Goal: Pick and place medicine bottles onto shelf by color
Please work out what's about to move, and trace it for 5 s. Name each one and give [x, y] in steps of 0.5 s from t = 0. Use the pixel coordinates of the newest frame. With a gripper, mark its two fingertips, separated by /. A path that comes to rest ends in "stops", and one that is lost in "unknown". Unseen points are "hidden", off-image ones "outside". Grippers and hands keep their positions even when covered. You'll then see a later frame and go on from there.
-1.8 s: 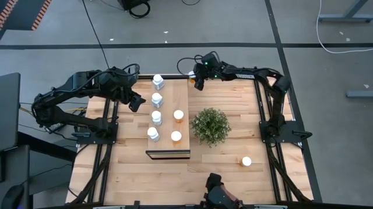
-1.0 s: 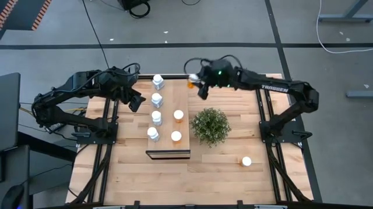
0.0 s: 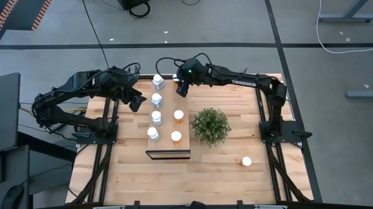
robot's left gripper: [142, 94]/[146, 99] [142, 94]/[146, 99] [142, 94]/[146, 99] [142, 94]/[146, 99] [143, 93]/[148, 98] [151, 85]/[155, 90] stops
robot's right gripper: [176, 82]/[180, 75] [177, 85]/[181, 78] [177, 85]/[182, 77] [179, 82]/[184, 74] [204, 89]/[210, 82] [221, 121]/[231, 117] [240, 149]/[250, 144] [243, 157]/[253, 154] [241, 159]/[252, 155] [241, 163]/[253, 158] [241, 163]/[252, 160]

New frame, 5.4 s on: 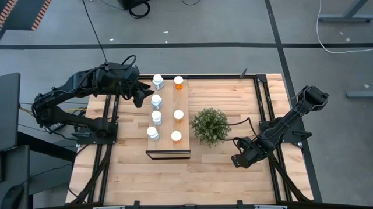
orange pill bottle with white cap: hidden hidden [242, 166] [219, 136] [196, 107] [183, 99] [182, 98] [181, 97] [178, 95] [175, 87] [181, 89]
robot's left gripper: [151, 87]/[154, 92] [151, 87]/[154, 92] [150, 88]/[153, 93] [150, 88]/[153, 93] [150, 88]/[153, 93] [152, 86]/[155, 90] [151, 86]/[155, 90] [158, 89]/[162, 94] [167, 91]/[171, 95] [169, 89]/[173, 93] [170, 87]/[173, 91]
robot's right gripper: [241, 164]/[251, 161] [242, 163]/[250, 161] [239, 168]/[247, 166] [228, 149]/[236, 146] [200, 111]/[205, 106] [184, 100]/[190, 95] [184, 101]/[189, 97] [184, 100]/[189, 96] [181, 98]/[186, 93] [179, 90]/[184, 86] [186, 95]/[190, 90]

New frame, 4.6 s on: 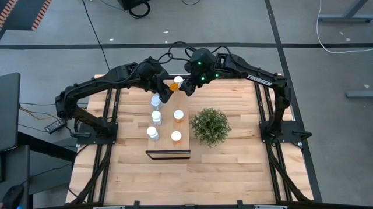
orange pill bottle with white cap: [176, 87] [182, 90] [182, 90] [179, 90] [178, 89] [180, 95] [183, 105] [183, 108] stops
robot's left gripper: [170, 88]/[173, 92] [170, 87]/[173, 91] [172, 78]/[175, 82] [173, 82]/[175, 87] [172, 84]/[175, 88] [172, 84]/[175, 89] [169, 85]/[172, 89] [167, 87]/[170, 91] [165, 89]/[168, 93] stops
robot's right gripper: [179, 90]/[184, 86] [186, 95]/[190, 90] [186, 96]/[190, 90] [182, 94]/[186, 89] [180, 92]/[184, 87] [181, 92]/[185, 86] [182, 102]/[187, 97] [188, 104]/[189, 96] [187, 106]/[183, 96] [189, 113]/[182, 103] [188, 113]/[182, 103]

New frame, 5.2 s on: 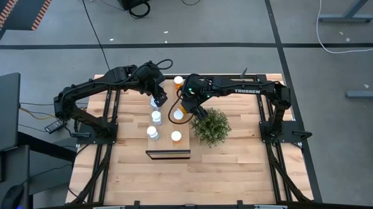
orange pill bottle with white cap: [183, 108] [182, 104] [181, 98] [182, 86] [189, 80] [183, 91] [180, 89] stops
robot's left gripper: [163, 90]/[166, 94] [163, 90]/[166, 94] [163, 90]/[166, 94] [159, 87]/[162, 91] [158, 86]/[161, 90] [158, 85]/[161, 90] [167, 81]/[170, 85] [173, 83]/[175, 85] [169, 84]/[172, 86] [172, 86]/[175, 88] [174, 88]/[176, 90]
robot's right gripper: [187, 113]/[182, 104] [187, 112]/[183, 105] [182, 105]/[181, 98] [183, 91]/[182, 84] [188, 86]/[189, 80] [182, 96]/[184, 90] [177, 94]/[179, 88] stops

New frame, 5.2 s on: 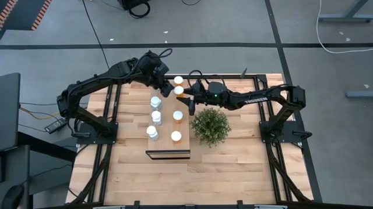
robot's left gripper: [173, 88]/[176, 90] [167, 80]/[169, 82] [168, 79]/[170, 81] [168, 79]/[170, 81] [168, 79]/[170, 81] [167, 79]/[170, 81] [167, 79]/[170, 81] [167, 79]/[170, 82] [167, 79]/[170, 82] [164, 76]/[167, 79] [150, 82]/[151, 85]
robot's right gripper: [177, 96]/[179, 90] [179, 93]/[182, 87] [179, 99]/[181, 93] [177, 99]/[180, 93] [177, 100]/[180, 92] [177, 100]/[180, 92] [178, 102]/[181, 93] [176, 100]/[179, 92] [173, 97]/[176, 86] [174, 91]/[178, 80] [205, 86]/[209, 79]

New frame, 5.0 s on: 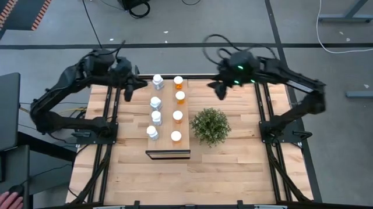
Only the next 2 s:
robot's left gripper: [150, 82]/[151, 85] [138, 98]/[138, 98] [136, 105]/[136, 105] [142, 112]/[142, 112] [145, 113]/[145, 113]
robot's right gripper: [205, 86]/[209, 79] [228, 97]/[228, 97] [232, 103]/[232, 103] [231, 108]/[231, 108] [231, 111]/[231, 111]

